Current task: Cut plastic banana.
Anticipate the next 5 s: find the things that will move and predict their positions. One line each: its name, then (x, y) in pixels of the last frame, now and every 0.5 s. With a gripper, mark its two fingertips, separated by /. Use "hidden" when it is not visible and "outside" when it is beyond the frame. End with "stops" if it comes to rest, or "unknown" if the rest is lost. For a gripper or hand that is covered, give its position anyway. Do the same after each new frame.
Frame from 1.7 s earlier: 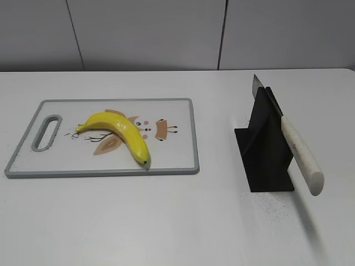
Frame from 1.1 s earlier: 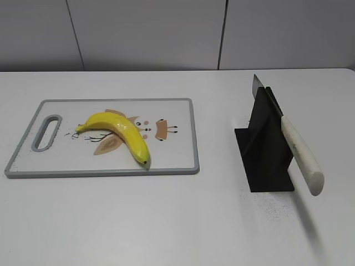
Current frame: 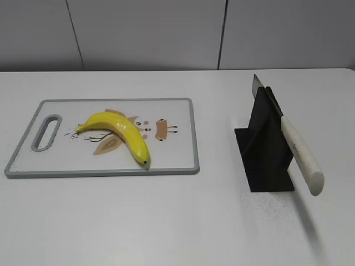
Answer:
knife with white handle: (290, 136) (290, 136) (290, 136) (290, 136) (290, 136) (296, 127) (310, 102) (294, 74) (261, 52) (206, 56) (157, 78)
robot's left gripper: outside outside outside outside outside outside outside outside outside outside (2, 34)/(11, 60)
robot's right gripper: outside outside (328, 147)/outside (287, 168)/(318, 165) (288, 175)/(299, 175) (290, 165)/(302, 166) (317, 131)/(330, 131) (325, 102)/(337, 100) (296, 71)/(303, 66) (245, 63)/(245, 56) (197, 87)/(195, 80)

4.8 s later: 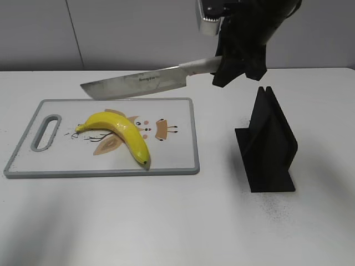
knife with white handle: (162, 78) (151, 77) (139, 77) (135, 83) (139, 95) (143, 108) (142, 107) (136, 89) (140, 85) (157, 53) (197, 31)
robot's left gripper: outside (57, 58)/(59, 83) (83, 68)/(84, 87) (82, 89)/(82, 91) (88, 101)/(88, 101) (107, 135)/(107, 136) (102, 124)/(102, 124) (95, 95)/(95, 104) (79, 34)/(96, 58) outside/(0, 55) outside
robot's right gripper: (217, 83)/(215, 76) (185, 81)/(184, 74) (185, 80)/(183, 73) (182, 79)/(181, 72) (183, 87)/(181, 81) (190, 125)/(189, 119) (188, 102)/(186, 96) (187, 87)/(185, 81) (187, 85)/(186, 80) (190, 61)/(193, 56) (216, 29)/(224, 27)

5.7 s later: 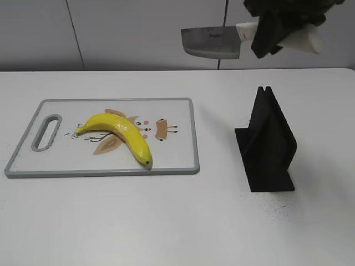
knife with white handle: (250, 40) (283, 88) (322, 101) (333, 99) (306, 106) (305, 108) (298, 123) (294, 131) (290, 138) stops
robot's right gripper: (260, 52)/(270, 50) (300, 103)/(311, 102) (354, 142)/outside (341, 114)/(353, 115) (315, 120)/(327, 120) (310, 124)/(321, 124) (296, 139)/(307, 140) (280, 125)/(323, 125) (321, 146)/outside outside outside

